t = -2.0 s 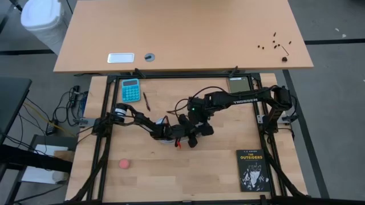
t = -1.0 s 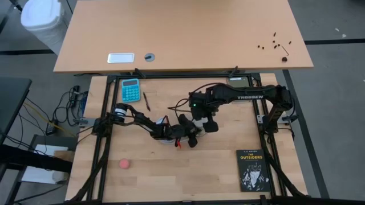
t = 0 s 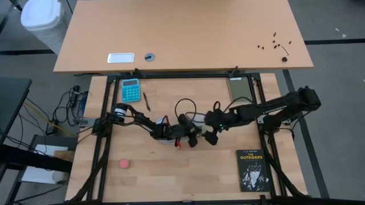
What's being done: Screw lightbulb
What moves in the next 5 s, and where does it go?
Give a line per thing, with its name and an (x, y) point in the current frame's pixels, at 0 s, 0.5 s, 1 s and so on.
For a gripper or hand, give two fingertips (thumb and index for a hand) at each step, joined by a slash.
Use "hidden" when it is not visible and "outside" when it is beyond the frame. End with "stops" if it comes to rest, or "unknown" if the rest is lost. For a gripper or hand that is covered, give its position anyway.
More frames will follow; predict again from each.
robot's right gripper: (202, 136)/(206, 125) (197, 130)/(202, 122) (205, 120)/(210, 114) (203, 130)/(205, 122) (198, 132)/(202, 123) (198, 126)/(202, 117) (209, 122)/(215, 114) (199, 127)/(202, 118) (206, 119)/(212, 111) (203, 131)/(205, 122) (199, 124)/(203, 116)

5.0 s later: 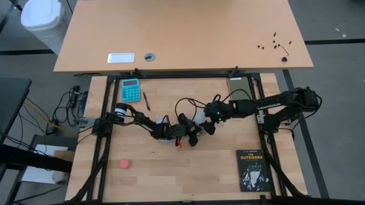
white lightbulb: (200, 119) (200, 118) (199, 117) (198, 115) (202, 114) (208, 111) (214, 110) (216, 115) (217, 117) (217, 120) (216, 124)
round lamp socket base: (198, 128) (198, 128) (197, 128) (197, 127) (196, 126) (196, 124) (195, 122) stops
robot's left gripper: (198, 125)/(201, 131) (198, 125)/(201, 131) (198, 125)/(201, 130) (198, 125)/(201, 131) (198, 125)/(201, 131) (199, 124)/(202, 130) (195, 117)/(199, 122) (194, 116)/(198, 121) (192, 116)/(198, 123) (191, 116)/(196, 123) (188, 121)/(192, 128)
robot's right gripper: (199, 124)/(203, 116) (207, 125)/(211, 117) (198, 127)/(201, 118) (191, 125)/(194, 117) (192, 120)/(193, 115) (204, 113)/(206, 109) (214, 117)/(217, 114) (217, 125)/(221, 121) (217, 125)/(222, 119) (216, 120)/(221, 114) (218, 127)/(218, 120)

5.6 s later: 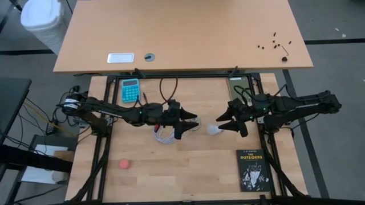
white lightbulb: (215, 130) (215, 130) (215, 125) (216, 121) (216, 120) (216, 122) (215, 127) (215, 129) (215, 126) (215, 123) (217, 120)
robot's left gripper: (196, 116)/(198, 123) (198, 111)/(198, 118) (198, 111)/(198, 118) (191, 99)/(190, 105) (173, 90)/(169, 96) (161, 101)/(158, 107) (154, 107)/(151, 114) (149, 111)/(146, 117) (142, 105)/(138, 111) (132, 98)/(127, 104) (139, 101)/(138, 106)
robot's right gripper: (219, 128)/(216, 121) (219, 128)/(216, 121) (217, 120)/(213, 114) (217, 123)/(214, 116) (218, 122)/(214, 116) (220, 122)/(215, 116) (219, 127)/(216, 120) (220, 129)/(217, 123) (232, 123)/(227, 116) (238, 121)/(231, 114) (235, 124)/(230, 118)

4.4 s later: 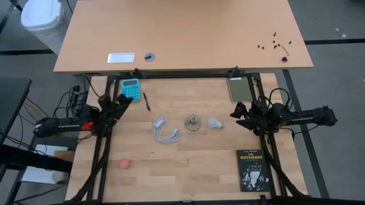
robot's left gripper: (134, 99)/(129, 105) (137, 99)/(135, 105) (142, 106)/(143, 111) stops

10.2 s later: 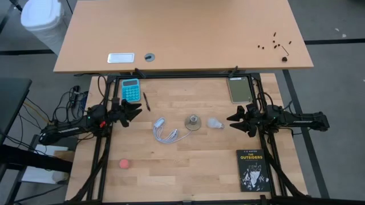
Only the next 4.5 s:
human hand: outside outside outside outside outside outside (9, 175)/(18, 171) (28, 165)/(36, 160) (47, 155)/(54, 152) (56, 151)/(65, 146)

